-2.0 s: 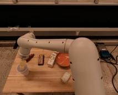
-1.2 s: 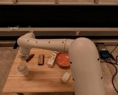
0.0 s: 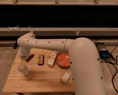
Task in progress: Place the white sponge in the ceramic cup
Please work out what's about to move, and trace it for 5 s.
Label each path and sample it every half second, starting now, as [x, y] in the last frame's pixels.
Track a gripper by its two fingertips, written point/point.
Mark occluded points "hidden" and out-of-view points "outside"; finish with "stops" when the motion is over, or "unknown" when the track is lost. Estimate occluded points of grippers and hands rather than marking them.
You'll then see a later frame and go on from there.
white sponge: [66, 77] [66, 77] [66, 77] [66, 77] [66, 77] [66, 77] [66, 77] [66, 77] [66, 78] [63, 76] [57, 69]
robot's right gripper: [22, 59]/[22, 71] [22, 59]/[22, 71] [26, 57]/[27, 69] [39, 59]/[42, 71] [50, 62]/[54, 75] [60, 69]/[65, 82] [63, 72]/[67, 85] [64, 73]/[68, 86] [64, 76]/[67, 84] [64, 77]/[64, 78] [55, 71]/[55, 72]

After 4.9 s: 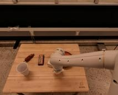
white sponge: [59, 71] [49, 64] [38, 58] [29, 58] [25, 60] [21, 63] [17, 66] [16, 67] [17, 68] [18, 69] [19, 70]
robot's right gripper: [57, 72]/[57, 73] [48, 67]/[48, 68] [38, 60]/[38, 61] [28, 60]/[28, 61] [25, 62]/[25, 63] [21, 65]/[21, 66] [17, 68]/[18, 69] [15, 67]/[18, 74] [15, 65]/[21, 77] [16, 64]/[21, 76] [17, 62]/[22, 75]

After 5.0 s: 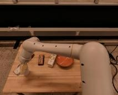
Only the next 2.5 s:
robot's right gripper: [17, 62]/[22, 75] [19, 61]/[23, 75] [21, 60]/[25, 73] [22, 59]/[26, 72] [22, 57]/[25, 70] [20, 56]/[24, 69]

